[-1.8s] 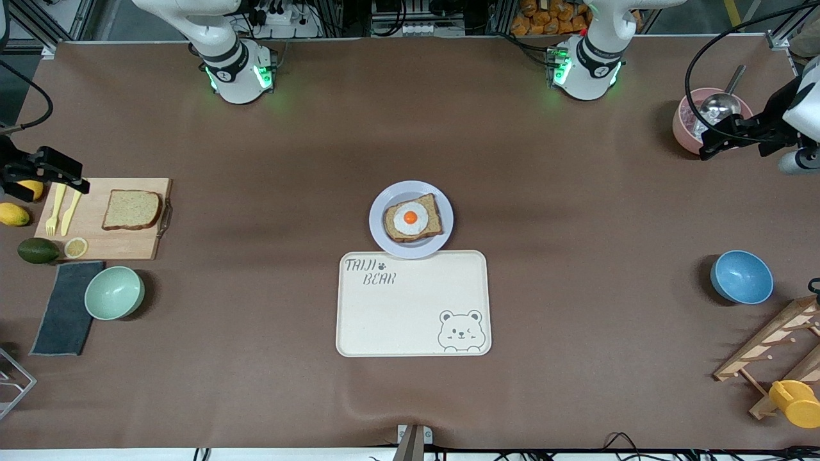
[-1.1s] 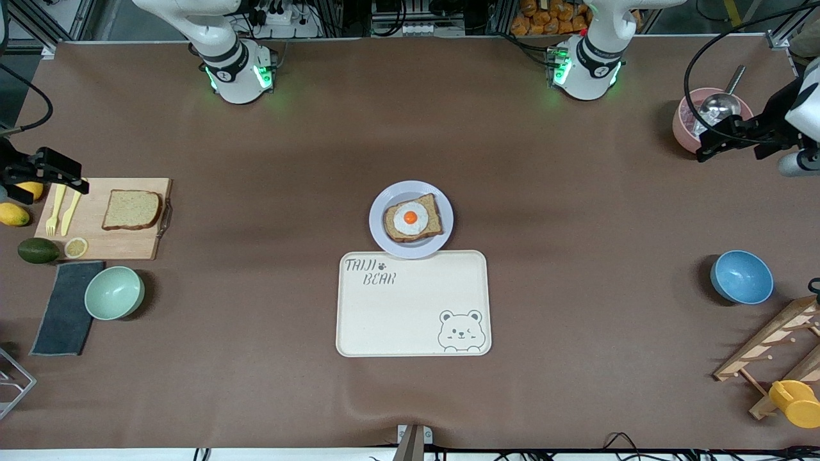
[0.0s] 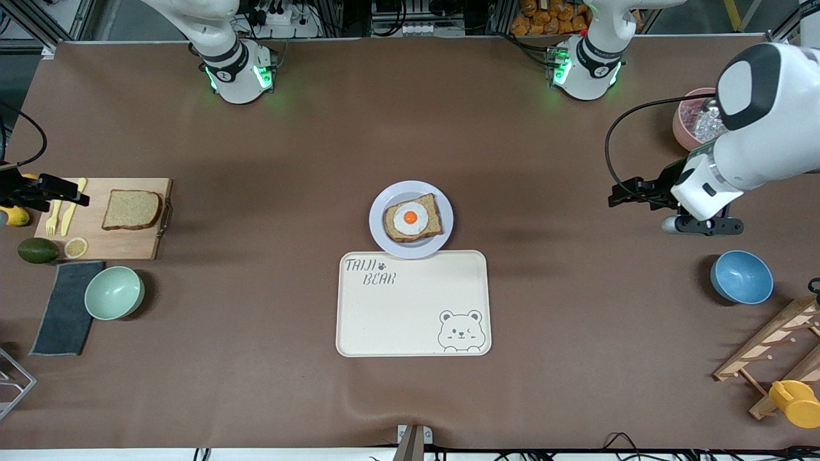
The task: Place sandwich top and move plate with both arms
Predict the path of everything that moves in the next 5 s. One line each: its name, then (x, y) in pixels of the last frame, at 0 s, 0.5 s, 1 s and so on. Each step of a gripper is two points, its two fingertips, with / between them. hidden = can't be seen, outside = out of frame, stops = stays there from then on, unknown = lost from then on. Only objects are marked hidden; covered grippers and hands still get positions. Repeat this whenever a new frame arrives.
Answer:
robot's left gripper: (611, 203)/(648, 206) (588, 211)/(624, 213) (595, 216)/(631, 218) (583, 223)/(619, 226) (574, 225)/(609, 229) stops
robot's right gripper: (51, 207)/(87, 202) (65, 208)/(95, 204) (76, 207)/(103, 206) (82, 210)/(107, 209) (88, 212)/(110, 211) (93, 214)/(113, 213) (99, 214)/(116, 212) (103, 213)/(117, 212) (112, 216)/(117, 215) (111, 216)/(116, 215) (108, 223)/(110, 223)

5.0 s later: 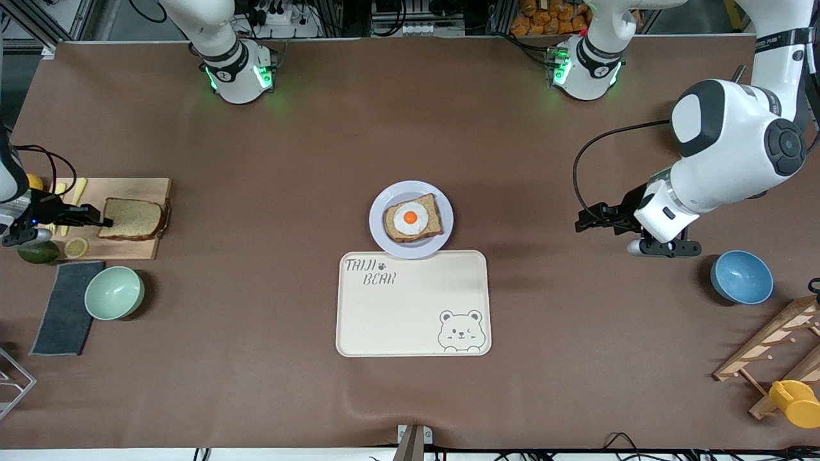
plain bread slice: (131, 219) (137, 220) (172, 234) (221, 241) (277, 239) (346, 233) (402, 223) (415, 220) stops
robot's right gripper: (108, 224)/(110, 223) (115, 224)/(117, 224) (144, 245)/(146, 245) (196, 248)/(198, 247) (254, 243)/(257, 243) (322, 241)/(325, 240) (382, 229)/(385, 228) (395, 226)/(397, 225) (397, 224)/(400, 223) (395, 224)/(402, 222) (386, 226)/(406, 222)

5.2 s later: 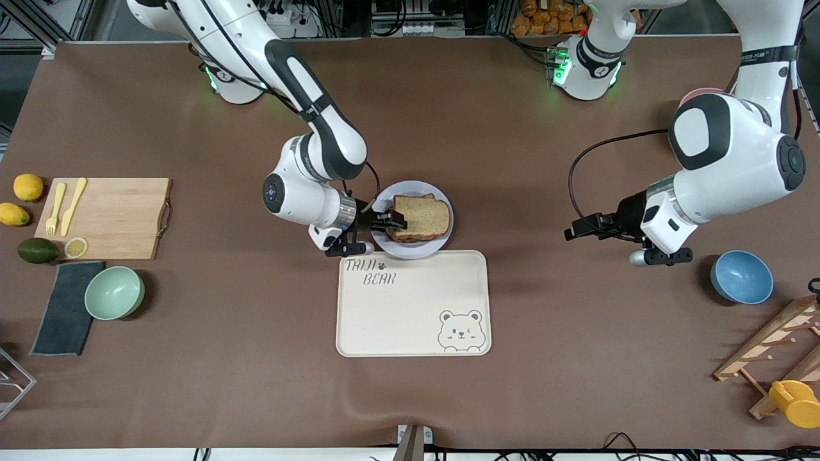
robot's left gripper: (567, 236)/(597, 235) (560, 238)/(588, 236) (552, 239)/(578, 236) (537, 243)/(559, 238) (527, 239)/(544, 236) (502, 226)/(514, 220) (483, 219)/(492, 218) (472, 217)/(478, 217) (465, 217)/(468, 220) (459, 219)/(462, 222) (452, 219)/(455, 222)
robot's right gripper: (385, 228)/(405, 225) (350, 239)/(370, 237) (282, 255)/(306, 253) (196, 275)/(225, 267) (110, 261)/(147, 248) (72, 252)/(115, 237) outside/(36, 198) outside/(31, 167) (16, 183)/(74, 168) (43, 200)/(96, 187) (44, 196)/(98, 184)

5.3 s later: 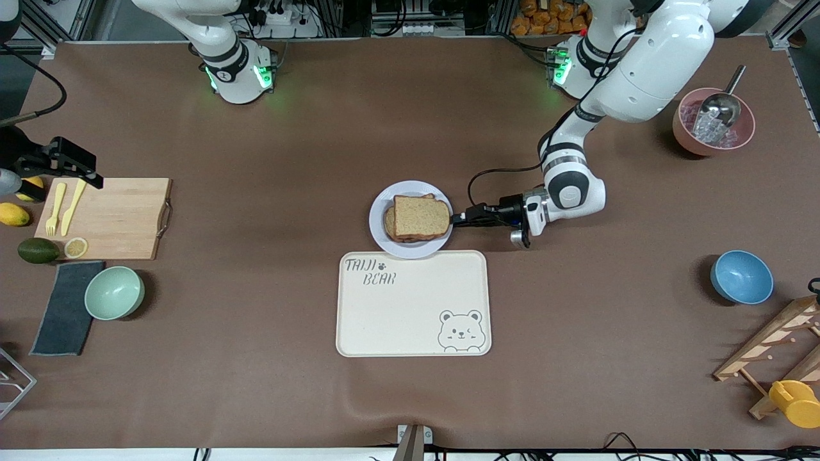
plain bread slice: (422, 218) (422, 218) (422, 218) (420, 222) (417, 233) (413, 238) (407, 243) (404, 246) (418, 261) (438, 280) (451, 297)
white round plate: (411, 219) (411, 219) (411, 219) (410, 219) (408, 221) (407, 225) (403, 231) (399, 234) (410, 248) (428, 266) (437, 283)
bread slice with fried egg: (413, 219) (413, 219) (413, 219) (412, 219) (411, 220) (410, 224) (406, 229) (401, 233) (412, 247) (430, 265) (441, 280)
robot's left gripper: (452, 220)/(455, 222) (451, 220)/(453, 222) (449, 220)/(451, 222) (448, 222)/(449, 223) (446, 222)/(446, 223) (444, 226)/(444, 226) (440, 230)/(440, 230) (437, 233)/(437, 233) (453, 245)/(453, 246) (472, 260)/(472, 261) (486, 276)/(486, 277)

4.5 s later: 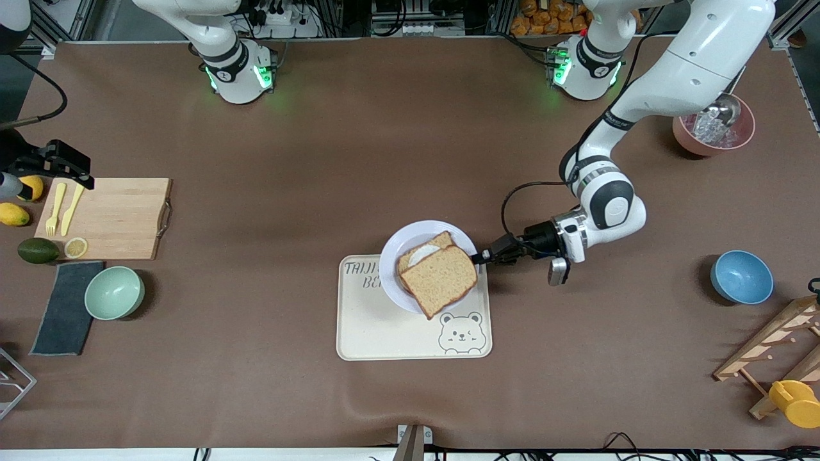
plain bread slice: (438, 280) (451, 297) (456, 310) (447, 308) stops
white round plate: (428, 266) (437, 283) (442, 294) (434, 294) stops
bread slice with fried egg: (430, 265) (441, 280) (445, 292) (438, 292) stops
robot's left gripper: (473, 261)/(473, 261) (486, 276)/(486, 277) (485, 287)/(485, 287) (475, 287)/(475, 287) (469, 286)/(469, 286) (472, 288)/(472, 289) (470, 286)/(470, 287) (474, 283)/(475, 290) (479, 284)/(480, 290) (483, 278)/(485, 283) (489, 268)/(496, 271)

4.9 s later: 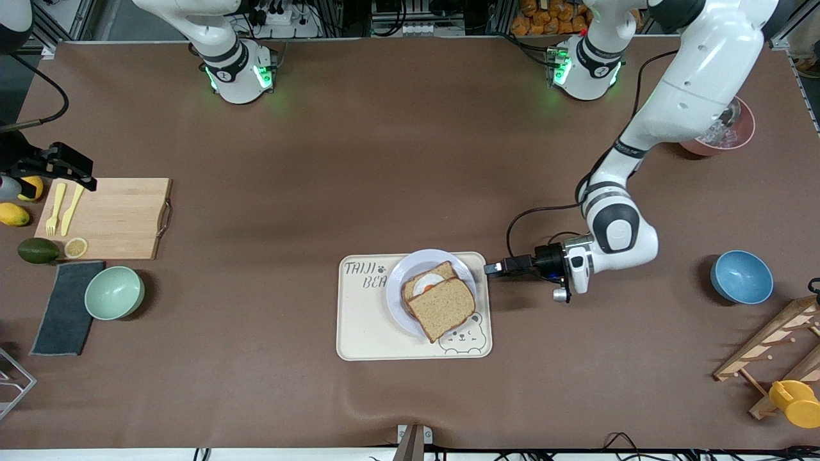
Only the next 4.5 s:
robot's left gripper: (485, 271)/(490, 274) (512, 264)/(531, 268) (550, 245)/(583, 254) (625, 224)/(671, 231) (667, 200)/(721, 204) (677, 192)/(733, 193) (689, 181)/(745, 179) (686, 160)/(741, 156) (683, 156)/(737, 152) (691, 156)/(745, 151)

